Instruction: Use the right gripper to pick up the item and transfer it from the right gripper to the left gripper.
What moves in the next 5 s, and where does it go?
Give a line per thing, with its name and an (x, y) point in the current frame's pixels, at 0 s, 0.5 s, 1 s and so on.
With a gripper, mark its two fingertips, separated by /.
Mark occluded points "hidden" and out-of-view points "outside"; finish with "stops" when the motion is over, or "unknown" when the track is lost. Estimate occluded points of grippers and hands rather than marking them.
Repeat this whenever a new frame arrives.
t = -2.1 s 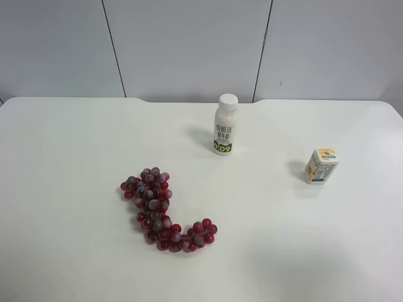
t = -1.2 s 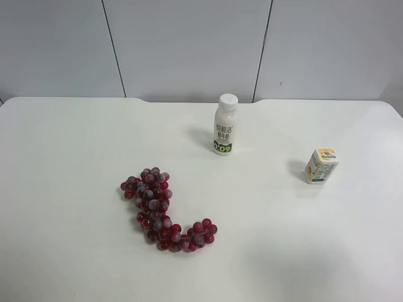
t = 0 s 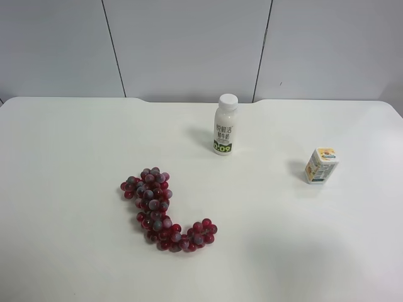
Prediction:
right gripper: outside outside (357, 122)/(402, 122) (332, 140)/(393, 140) (323, 148)/(375, 147) (314, 156)/(358, 155) (309, 160)/(345, 159) (309, 158)/(341, 157) (307, 159)/(339, 159) (305, 165)/(336, 164) (308, 165)/(333, 165)

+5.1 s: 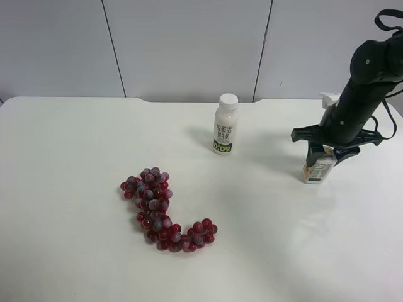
small juice carton: (320, 165) (309, 150) (278, 138) (215, 124) (180, 131) (148, 140) (123, 140) (113, 134) (112, 131) (111, 126) (111, 123)
left gripper: outside outside outside outside outside outside (95, 199)/(70, 133) (112, 184)/(86, 121) (119, 174)/(97, 124) (119, 157)/(102, 126) (118, 157)/(103, 126)
right gripper: (309, 165)/(332, 165) (298, 152)/(323, 149) (267, 138)/(294, 133) (205, 122)/(233, 120) (169, 130)/(198, 128) (136, 139)/(168, 136) (110, 138)/(144, 137) (100, 131)/(134, 132) (98, 128)/(132, 131) (97, 125)/(135, 131) (84, 130)/(150, 137)

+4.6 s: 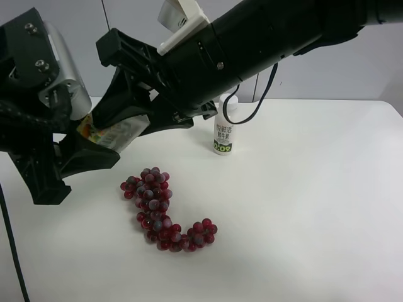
right gripper: (97, 125)/(136, 132) (82, 131)/(152, 138) (79, 154)/(154, 157) (159, 138)/(236, 141) (239, 121)/(318, 124) (319, 104)/(400, 108) (385, 222)/(402, 228) outside (395, 264)/(402, 277) (395, 264)/(402, 277) outside

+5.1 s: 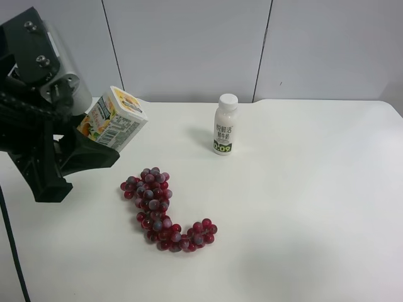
small juice carton: (111, 121) (104, 127) (81, 133) (44, 140) (58, 154) (72, 167) (77, 172) stops
left gripper: (119, 156)/(103, 125) (112, 160)/(96, 130) (88, 163)/(76, 135) (53, 163)/(44, 140) (67, 172)/(56, 151) (82, 180)/(68, 162) (80, 172)/(58, 159) (42, 152)/(18, 143) outside outside outside

